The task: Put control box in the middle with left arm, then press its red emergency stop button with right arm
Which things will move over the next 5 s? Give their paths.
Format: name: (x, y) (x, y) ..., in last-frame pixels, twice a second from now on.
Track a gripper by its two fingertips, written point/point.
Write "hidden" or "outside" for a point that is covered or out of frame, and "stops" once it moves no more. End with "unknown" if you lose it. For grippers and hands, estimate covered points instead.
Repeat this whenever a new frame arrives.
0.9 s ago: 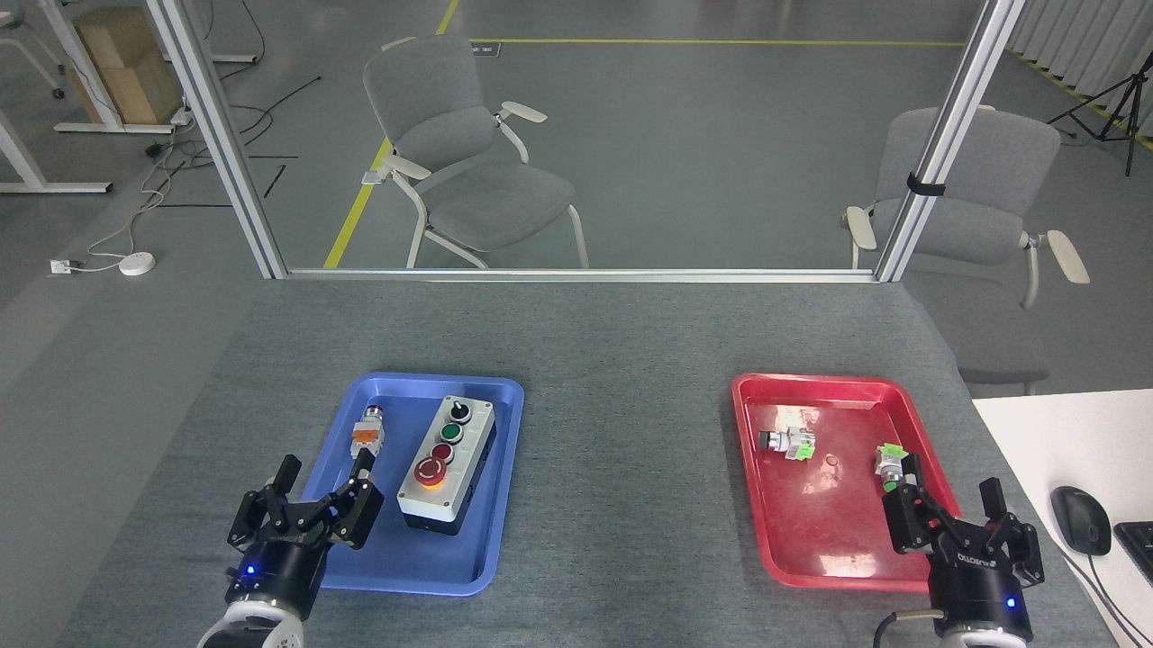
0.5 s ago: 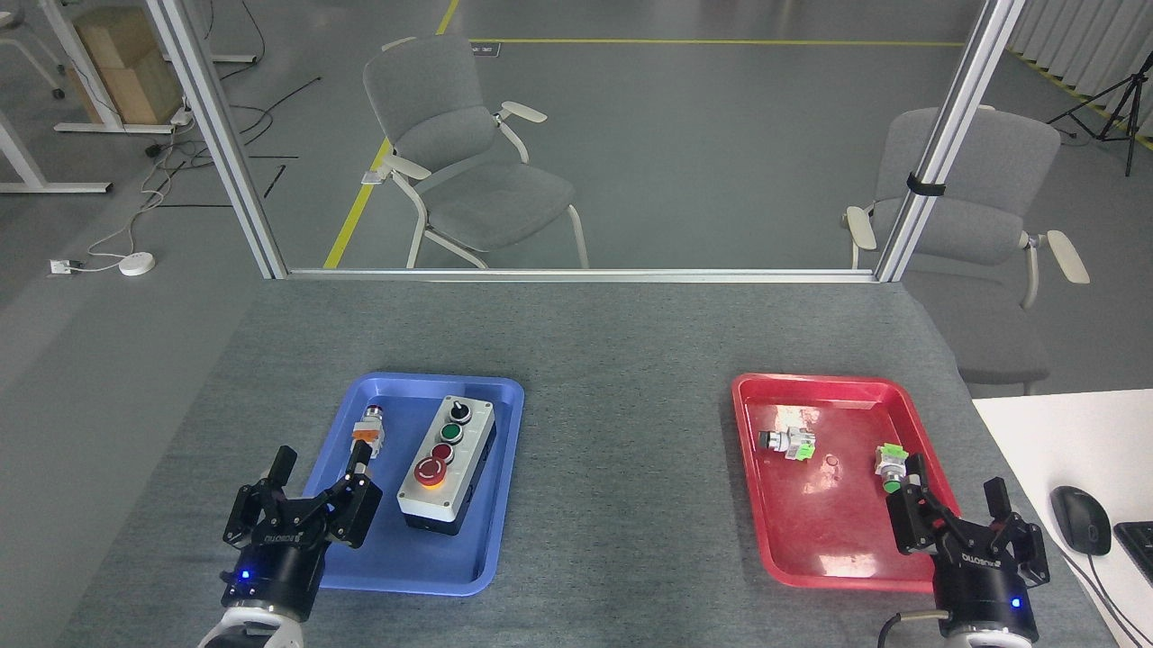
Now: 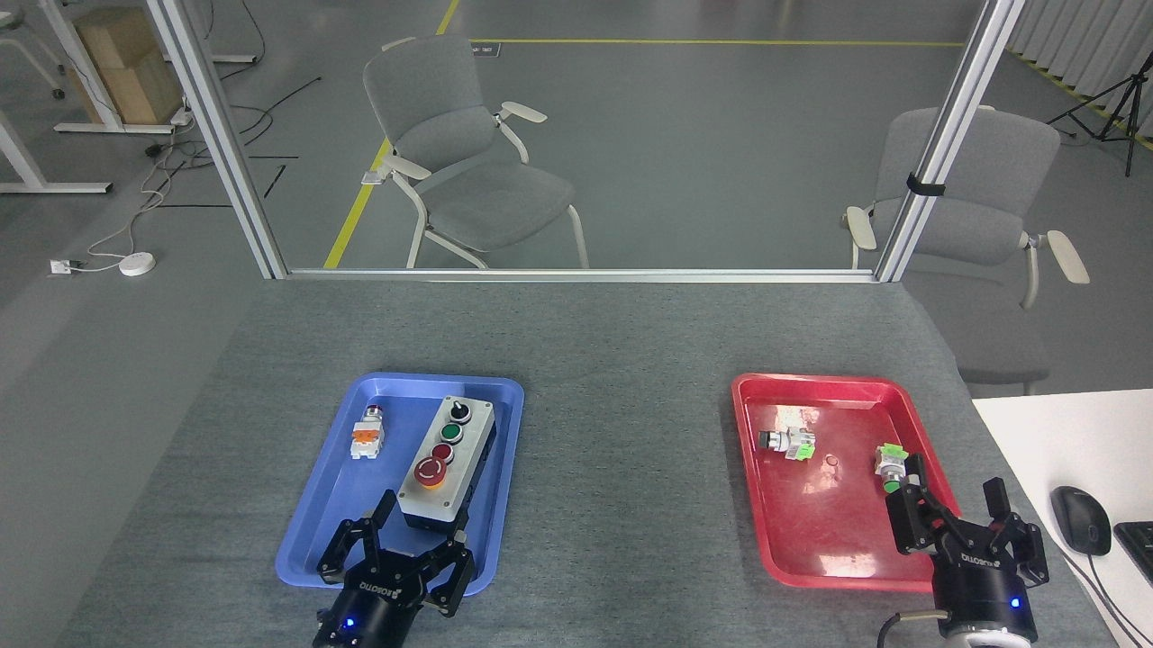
grey control box with buttons: (449, 464) (449, 464) (449, 464) (450, 464) (456, 461) (460, 455) (433, 400) (563, 441) (611, 486) (612, 486) (619, 503)
robot's left gripper: (389, 490)/(455, 504) (408, 480)/(471, 491) (396, 471)/(460, 481) (400, 475)/(463, 484) (422, 476)/(485, 484) (444, 458)/(470, 461) (429, 410)/(429, 410) (556, 448)/(556, 448) (609, 495)/(609, 495) (574, 488)/(633, 522) (556, 522)/(619, 561)
robot's right gripper: (989, 473)/(915, 453) (989, 474)/(915, 454) (987, 473)/(913, 453) (985, 473)/(912, 453) (984, 473)/(911, 453) (984, 473)/(910, 453) (984, 474)/(910, 454) (987, 473)/(913, 452) (990, 471)/(916, 451) (1016, 473)/(940, 451) (1001, 456)/(953, 442)

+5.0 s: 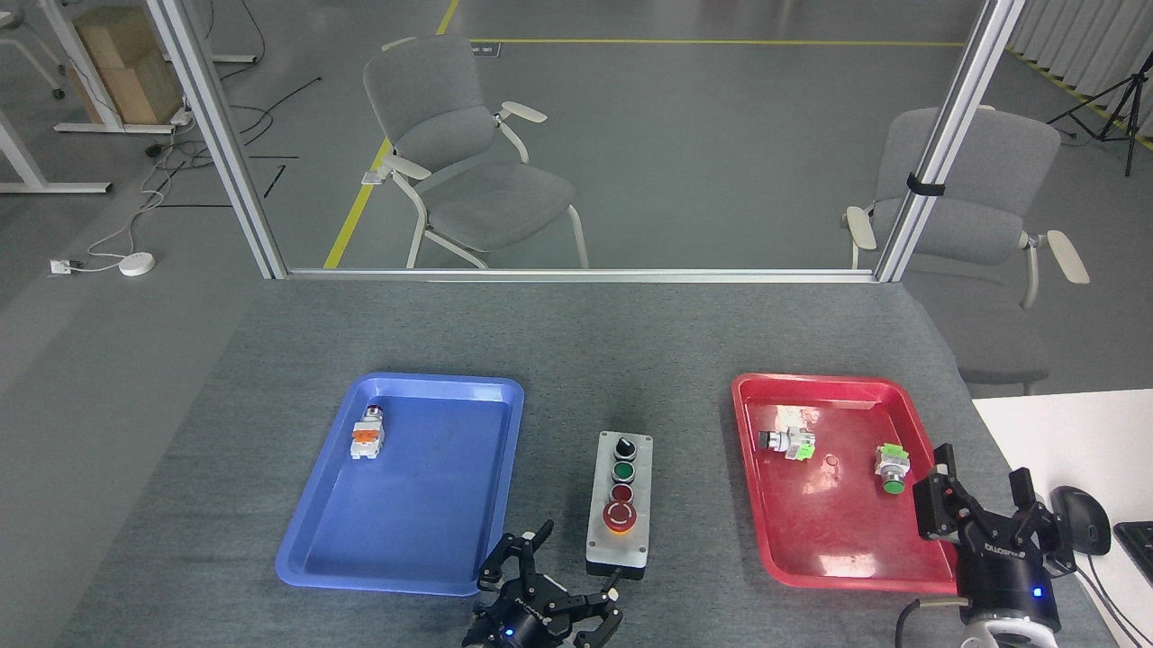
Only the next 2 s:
robot's left gripper: (549, 522)/(612, 561) (347, 429)/(419, 444) (290, 399)/(363, 400) (297, 405)/(369, 406) (300, 425)/(372, 426)
robot's right gripper: (996, 449)/(956, 438) (765, 351)/(765, 351) (611, 479)/(611, 479) (600, 494)/(600, 494) (642, 475)/(590, 507)

